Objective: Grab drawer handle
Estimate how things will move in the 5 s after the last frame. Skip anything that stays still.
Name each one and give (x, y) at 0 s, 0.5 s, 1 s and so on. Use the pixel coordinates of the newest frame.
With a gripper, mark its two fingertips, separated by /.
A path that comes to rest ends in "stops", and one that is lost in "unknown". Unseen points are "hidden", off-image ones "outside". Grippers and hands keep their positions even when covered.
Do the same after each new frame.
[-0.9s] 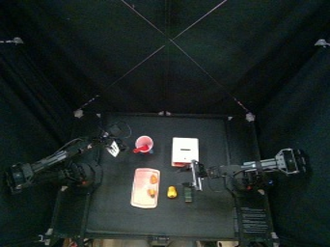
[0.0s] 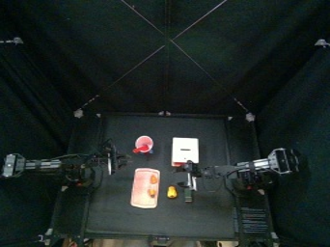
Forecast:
left gripper: (133, 156)/(132, 162) (135, 172)/(134, 179) (143, 176)/(142, 183) (152, 170)/(155, 177) (158, 162)/(160, 170) (163, 155)/(162, 162) (166, 152)/(164, 158) (173, 152)/(171, 155) (178, 149)/(177, 151) stops
right gripper: (172, 172)/(173, 185) (163, 171)/(164, 184) (168, 163)/(168, 175) (175, 159)/(176, 169) (180, 158)/(181, 165) (183, 158)/(186, 162) (192, 153)/(193, 155) (195, 159)/(195, 161) (191, 170)/(190, 171) (188, 170)/(186, 171) (186, 169)/(183, 170)

